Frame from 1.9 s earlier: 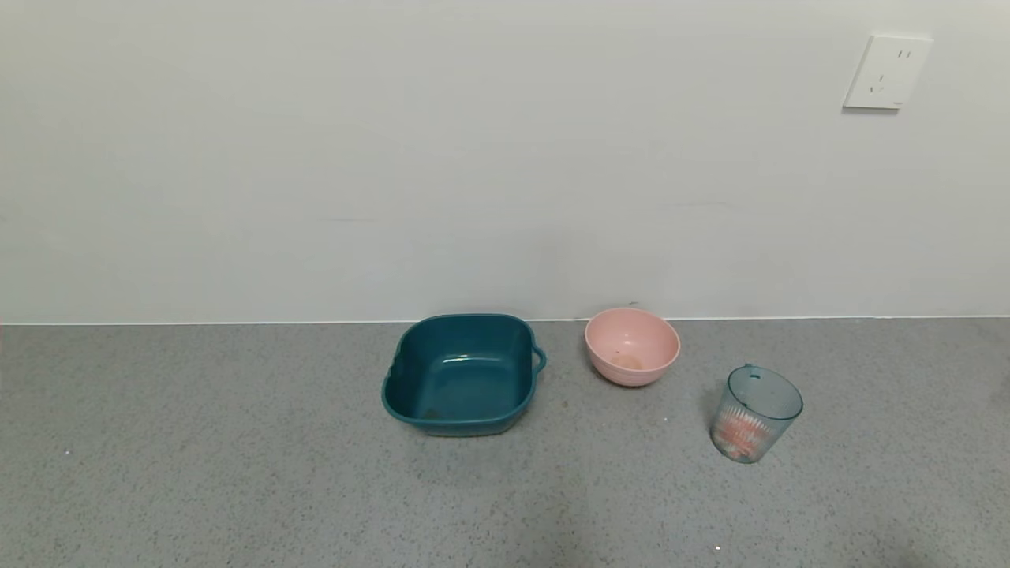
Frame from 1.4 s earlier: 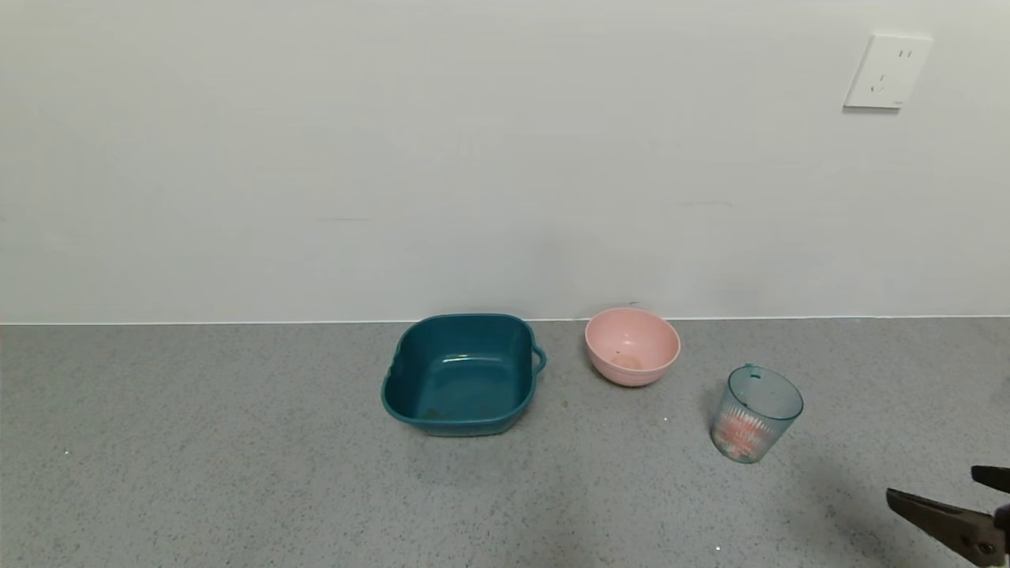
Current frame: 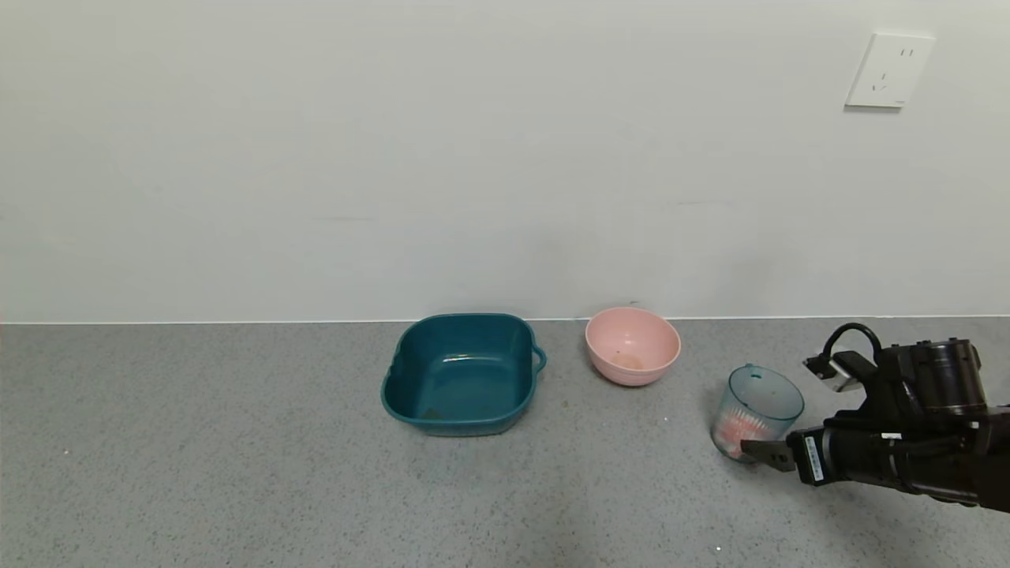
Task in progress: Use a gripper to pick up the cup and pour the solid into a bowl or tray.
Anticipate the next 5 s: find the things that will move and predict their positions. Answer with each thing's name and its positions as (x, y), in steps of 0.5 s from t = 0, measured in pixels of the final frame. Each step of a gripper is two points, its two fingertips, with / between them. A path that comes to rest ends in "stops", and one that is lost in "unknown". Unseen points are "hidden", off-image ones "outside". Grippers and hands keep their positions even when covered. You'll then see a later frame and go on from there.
translucent blue cup: (754, 413) (754, 413) (751, 407) (751, 404) (753, 404) (764, 380) (773, 323) (756, 310) (739, 297) (723, 286) (711, 278)
small red and white candies: (740, 435) (740, 435) (737, 431) (737, 428) (739, 428) (749, 410) (759, 355) (756, 339) (753, 322) (744, 308) (736, 298)
robot's right gripper: (748, 445)/(808, 434) (729, 422)/(786, 412) (720, 421)/(775, 411) (726, 422)/(769, 415) (728, 419)/(771, 413) (735, 388)/(781, 382) (743, 334)/(790, 326) (728, 312)/(774, 297) (720, 316)/(761, 287) (713, 311)/(747, 272) (708, 307)/(733, 261)

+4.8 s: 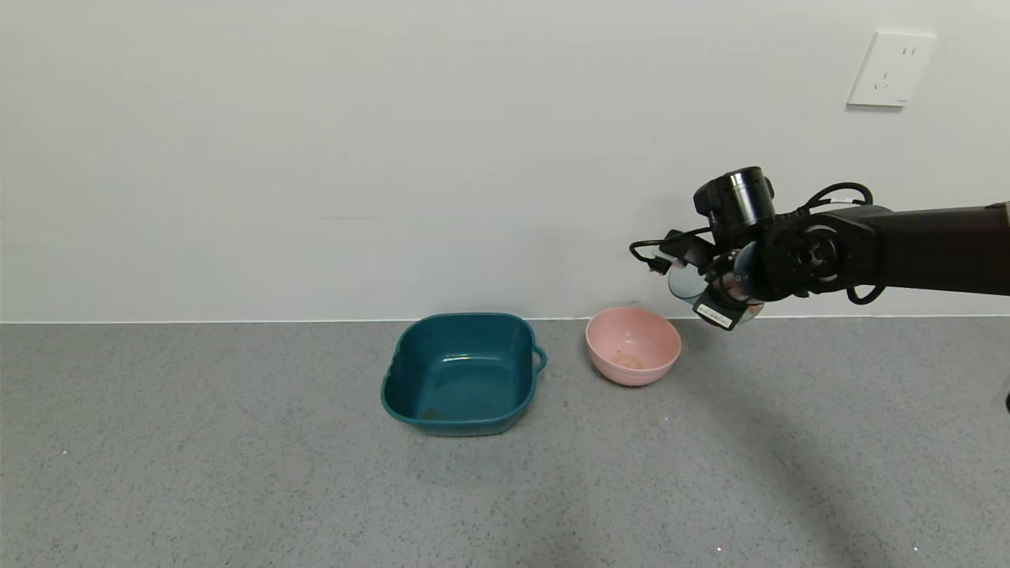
translucent blue cup: (713, 281) (709, 275) (705, 271) (701, 267) (693, 262) (685, 255) (686, 247) (683, 239) (680, 230) (686, 225) (715, 217)
small red and white candies: (737, 301) (733, 293) (727, 287) (718, 282) (702, 281) (680, 289) (645, 327) (632, 349) stops
robot's right gripper: (709, 307)/(738, 264) (710, 303)/(729, 255) (721, 301)/(730, 250) (713, 293)/(711, 242) (701, 279)/(686, 231) (699, 259)/(678, 214) (706, 257)/(680, 218) (704, 252)/(672, 216) (704, 240)/(671, 206) (705, 228)/(671, 195) (733, 225)/(718, 176)

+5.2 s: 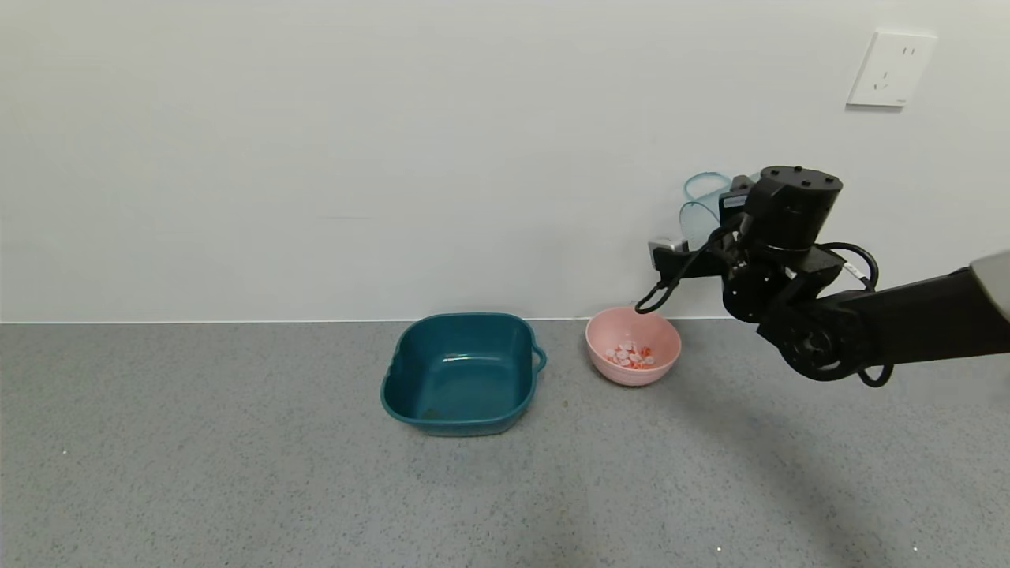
translucent blue cup: (726, 213) (753, 235) (758, 283) (738, 334) (725, 362) (716, 396) (714, 418) (715, 423) stops
robot's right gripper: (742, 236)/(739, 184) (751, 258)/(783, 210) (750, 312)/(802, 279) (718, 355)/(774, 334) (699, 376)/(755, 363) (692, 413)/(743, 399) (691, 435)/(741, 419) (685, 437)/(744, 418) (682, 431)/(745, 412) (687, 430)/(753, 410) (730, 443)/(804, 418)

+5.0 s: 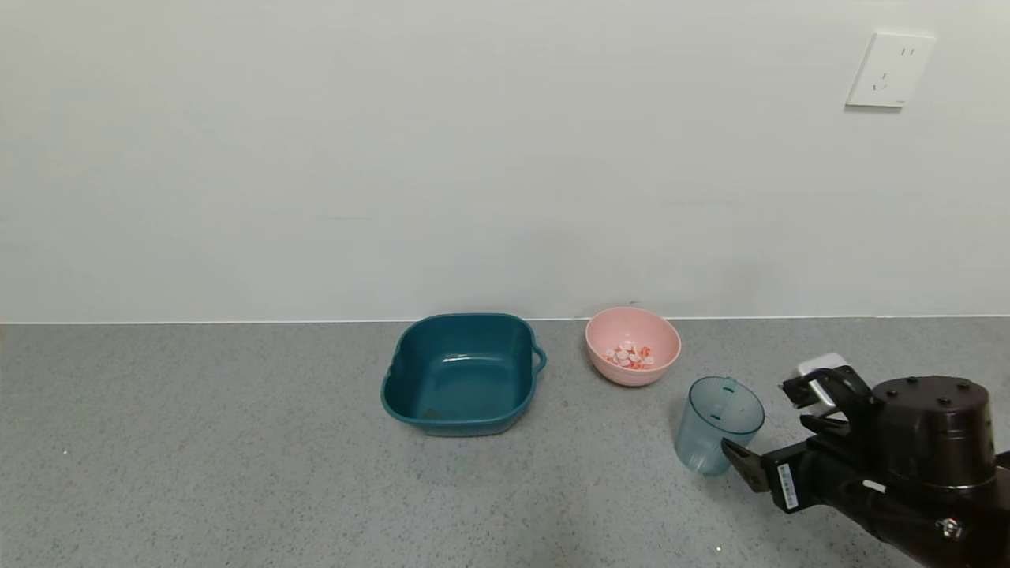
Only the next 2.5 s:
robot's right gripper: (730, 443)/(804, 418) (799, 468)/(886, 443) (892, 521)/(995, 497) (999, 556)/outside outside outside

